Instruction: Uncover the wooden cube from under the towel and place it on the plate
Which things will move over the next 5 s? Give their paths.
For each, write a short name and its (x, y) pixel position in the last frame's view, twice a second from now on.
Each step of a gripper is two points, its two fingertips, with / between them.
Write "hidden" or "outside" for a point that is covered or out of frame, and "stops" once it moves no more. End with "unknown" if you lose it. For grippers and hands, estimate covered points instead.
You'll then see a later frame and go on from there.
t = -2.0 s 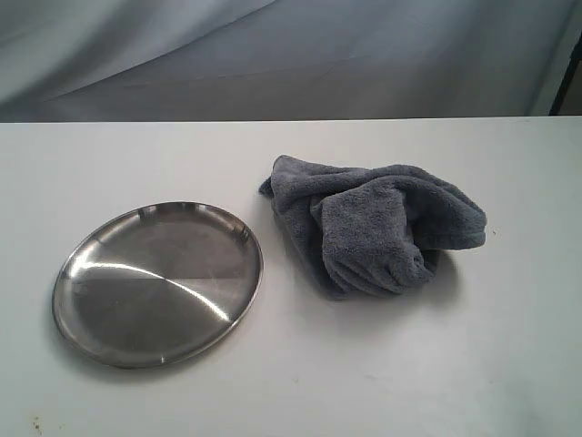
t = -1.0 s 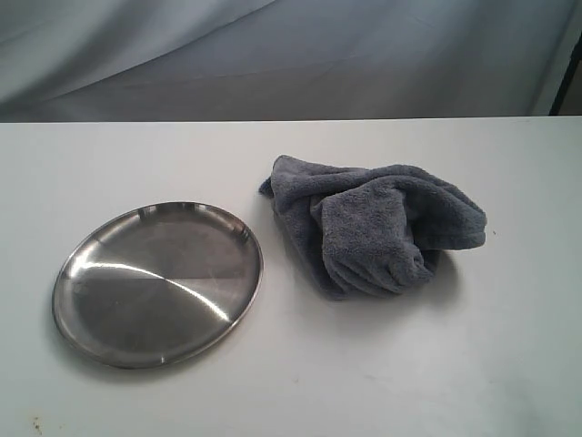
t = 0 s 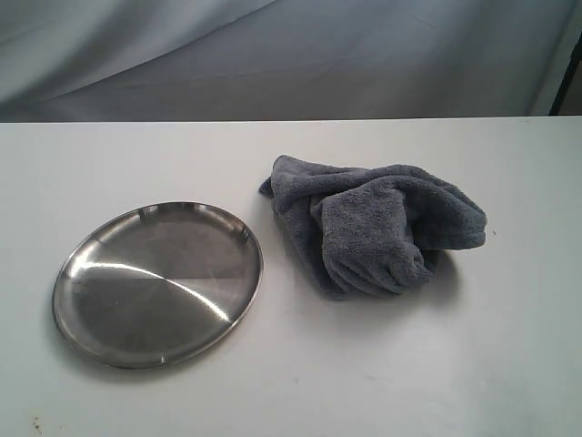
robot's right gripper: outside outside outside outside outside (466, 5)/(466, 5) outside outside outside (417, 65)/(417, 65) (363, 147)/(363, 147)

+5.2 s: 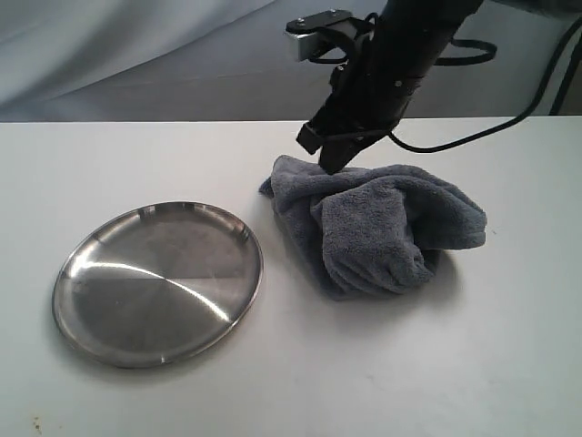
robot's right gripper: (327, 167)/(327, 167) (362, 120)/(362, 120) (373, 199)/(373, 199) (296, 194)/(296, 194) (336, 60)/(336, 60) (358, 108)/(358, 108) (359, 202)/(404, 159) (354, 204)/(395, 163) (365, 201)/(384, 183) (397, 169)/(398, 168) (418, 106)/(418, 106)

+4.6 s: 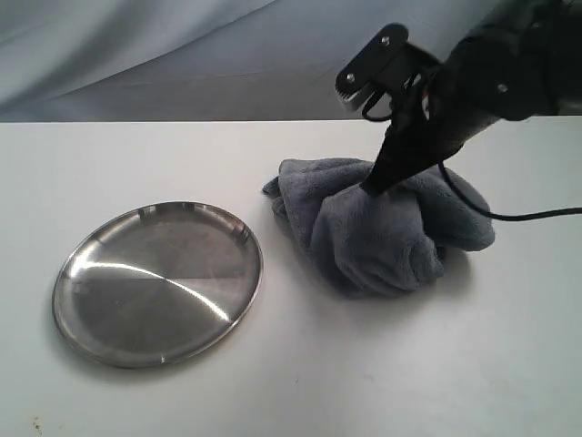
grey towel: (377, 224) (377, 226) (377, 226) (377, 226) (377, 226) (376, 227) (374, 219) (373, 182) (371, 145) (387, 133) (423, 129)
robot's right gripper: (401, 148)/(401, 148) (417, 117)/(417, 117) (384, 200)/(429, 155) (377, 209)/(409, 173) (374, 217)/(411, 174) (394, 212)/(400, 203) (399, 174)/(401, 173) (415, 89)/(417, 87) (418, 9)/(419, 8) outside outside

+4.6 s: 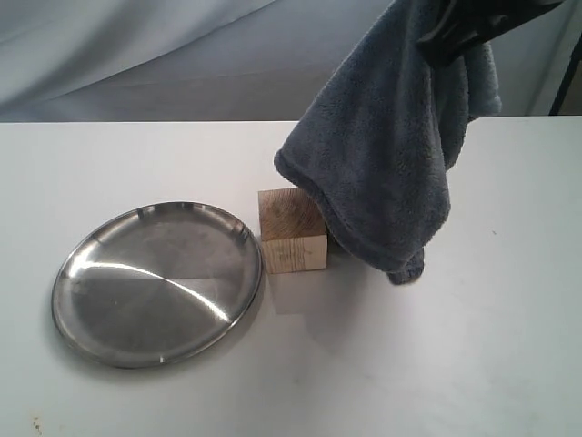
grey towel: (391, 132) (431, 129) (471, 125) (486, 133) (461, 158) (450, 192) (462, 240) (459, 309) (423, 361) (422, 367) (417, 365)
wooden cube: (293, 230) (301, 235) (309, 239) (314, 241) stops
robot's right gripper: outside outside outside outside outside outside outside (535, 186)/(537, 184) (483, 323)/(484, 321) (469, 354)/(470, 353) (416, 344)/(439, 329)

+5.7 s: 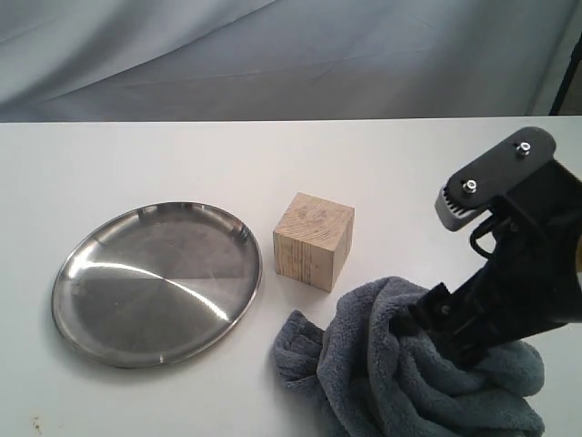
wooden cube: (314, 241) (314, 241) (314, 241) (314, 241) (314, 241) (314, 241) (314, 241) (314, 239) (316, 233) (298, 167) (201, 177)
robot's right gripper: (421, 312)/(508, 248) (400, 287)/(485, 220) (339, 216)/(409, 137) (322, 110)/(323, 109) (363, 140)/(363, 140) (345, 189)/(346, 185) (309, 241)/(338, 185) (308, 256)/(338, 203) (311, 248)/(335, 207) (293, 184)/(324, 141) (167, 215)/(198, 150)

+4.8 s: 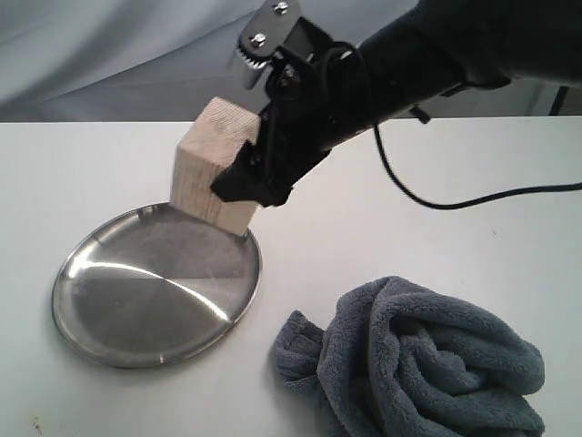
wooden cube: (221, 167) (162, 199) (147, 234) (166, 251) stops
robot's right gripper: (220, 188)/(251, 134) (136, 235)/(173, 176) (148, 259)/(186, 213) (148, 268)/(187, 225) (148, 268)/(187, 225) (135, 283)/(180, 222) (102, 163)/(155, 91) (223, 27)/outside outside outside outside

